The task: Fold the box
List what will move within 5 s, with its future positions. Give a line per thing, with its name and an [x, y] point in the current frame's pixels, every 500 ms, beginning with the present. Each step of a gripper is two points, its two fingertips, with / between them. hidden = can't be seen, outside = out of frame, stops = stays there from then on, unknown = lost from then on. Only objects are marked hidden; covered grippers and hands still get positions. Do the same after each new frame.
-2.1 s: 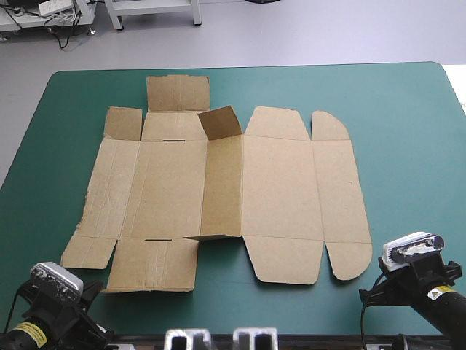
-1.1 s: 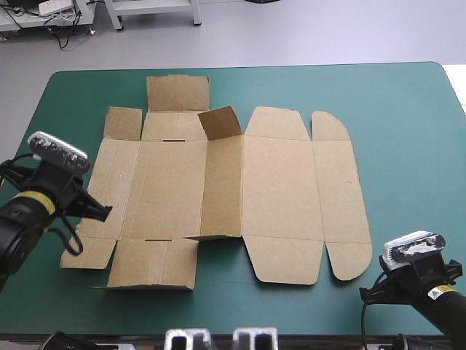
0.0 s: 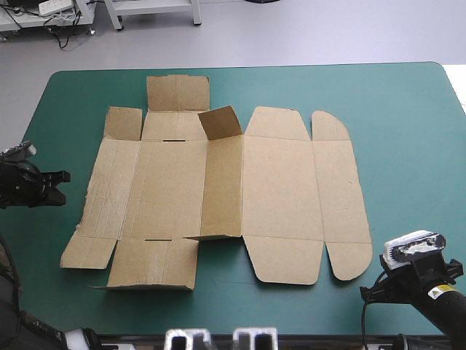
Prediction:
brown cardboard box: [221, 188] [221, 188] [221, 188] [221, 188] [233, 186] [248, 183] [244, 177] [231, 169] [247, 200] [254, 227] [234, 217]
left gripper: [65, 198]/[62, 203] [74, 202]/[64, 210] [90, 195]/[69, 209] [102, 195]/[82, 209] [118, 197]/[108, 205] [138, 195]/[136, 199] [141, 178]/[139, 182] [132, 153]/[130, 156] [163, 135]/[161, 134] [204, 124]/[203, 121] [203, 128]/[202, 126]
right gripper: [380, 259]/[384, 255] [380, 259]/[384, 255] [380, 259]/[384, 255] [380, 259]/[384, 255] [380, 259]/[384, 255] [380, 259]/[384, 255] [380, 259]/[384, 255] [380, 259]/[384, 255] [380, 259]/[384, 255] [380, 258]/[384, 254] [384, 210]/[389, 204]

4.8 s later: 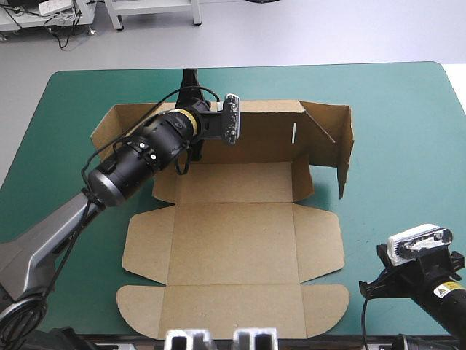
brown cardboard box: [232, 216] [237, 219] [241, 218] [245, 217] [239, 218] [236, 219] [236, 219] [237, 217] [238, 214] [239, 212] [244, 211]
left gripper: [200, 122]/[199, 120] [206, 135]/[206, 132] [209, 137]/[209, 134] [213, 139]/[213, 136] [213, 139]/[213, 136] [213, 139]/[213, 136] [213, 139]/[213, 136] [213, 139]/[213, 136] [212, 139]/[212, 136] [211, 139]/[211, 136] [212, 139]/[212, 131]
right gripper: [377, 249]/[382, 245] [393, 163]/[397, 156] [367, 136]/[370, 130] [341, 110]/[342, 105] [335, 123]/[335, 119] [328, 149]/[328, 145] [322, 163]/[322, 160] [312, 164]/[315, 162] [302, 163]/[309, 163] [292, 161]/[303, 164] [293, 147]/[304, 153]

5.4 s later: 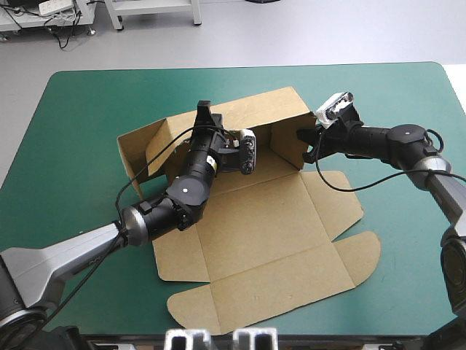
brown cardboard box: [249, 210] [247, 215] [250, 213] [256, 210] [264, 221] [265, 222] stops
left gripper: [213, 140]/[212, 128] [229, 150]/[229, 124] [187, 112]/[175, 92] [129, 73]/[104, 59] [38, 106]/[21, 95] [45, 124]/[29, 113] [52, 142]/[37, 132] [58, 159]/[44, 149] [58, 159]/[44, 150] [58, 164]/[44, 154] [59, 168]/[45, 158]
right gripper: [296, 133]/[306, 142] [291, 136]/[301, 143] [294, 131]/[301, 137] [298, 126]/[303, 131] [308, 136]/[314, 138] [305, 127]/[314, 130] [301, 119]/[313, 122] [299, 108]/[314, 112] [324, 81]/[340, 89] [309, 110]/[325, 115] [302, 156]/[314, 152]

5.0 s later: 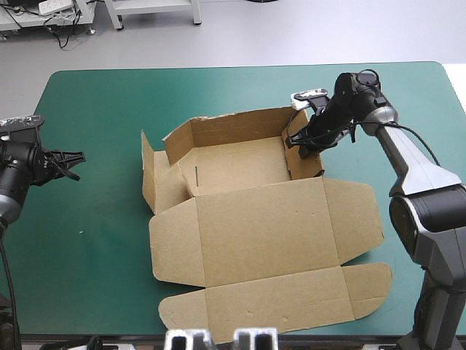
brown cardboard box: [267, 225] [273, 209] [295, 145] [297, 128] [293, 123] [289, 119] [287, 116] [266, 120] [252, 121] [264, 116] [282, 112]
left gripper: [59, 168]/[45, 158] [85, 153]/[76, 148] [137, 97]/[133, 94] [143, 75]/[140, 72] [137, 62]/[135, 59] [131, 50]/[129, 46] [97, 44]/[94, 37] [75, 44]/[71, 37] [88, 55]/[86, 50] [126, 51]/[124, 46] [161, 53]/[160, 48]
right gripper: [301, 156]/[315, 152] [305, 127]/[311, 125] [369, 71]/[374, 74] [383, 57]/[388, 60] [382, 53]/[387, 56] [382, 49]/[387, 52] [381, 49]/[386, 52] [376, 45]/[381, 48] [370, 41]/[376, 45] stops

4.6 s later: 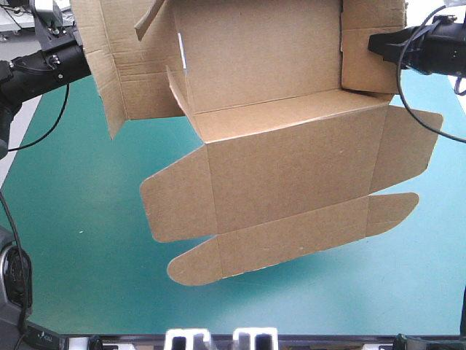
brown cardboard box: [268, 115] [285, 111] [311, 115] [307, 119] [298, 123] [271, 129] [259, 139] [250, 169] [240, 201] [242, 219] [243, 219]
left gripper: [133, 48]/[132, 43] [167, 55]/[166, 49] [207, 71]/[206, 64] [207, 81]/[205, 78] [205, 90]/[202, 89] [194, 83]/[189, 87] [184, 89]/[174, 94] [181, 111]/[171, 113] [183, 135]/[176, 135] [190, 153]/[184, 152] [191, 153]/[184, 152]
right gripper: [368, 42]/[374, 46] [372, 40]/[377, 44] [380, 42]/[386, 46] [372, 45]/[377, 49] [360, 49]/[365, 52] [332, 58]/[338, 61] [319, 76]/[325, 78] [311, 107]/[317, 107] [301, 140]/[307, 139] [298, 159]/[304, 157] [297, 159]/[306, 157]

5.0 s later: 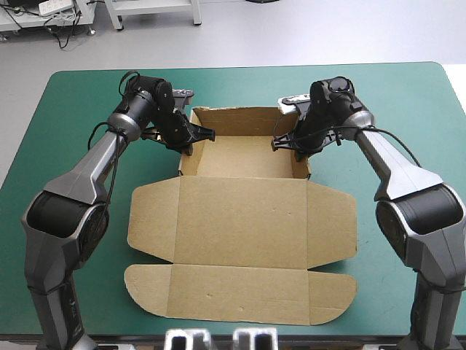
brown cardboard box: [242, 219] [246, 218] [248, 217] [248, 217] [248, 217] [308, 209] [386, 196] [390, 196] stops
left gripper: [191, 153]/[184, 152] [197, 152]/[180, 153] [187, 129]/[164, 132] [143, 82]/[136, 87] [63, 192]/[70, 200] [52, 242]/[62, 250] [61, 234]/[69, 240] [63, 229]/[70, 235] [65, 226]/[71, 232] [68, 231]/[75, 237] [91, 258]/[96, 262]
right gripper: [298, 160]/[305, 157] [294, 156]/[310, 152] [296, 135]/[317, 131] [305, 116]/[327, 113] [299, 142]/[318, 138] [346, 131]/[352, 130] [460, 143]/[461, 143] outside outside [413, 141]/[421, 137] [388, 237]/[393, 232]

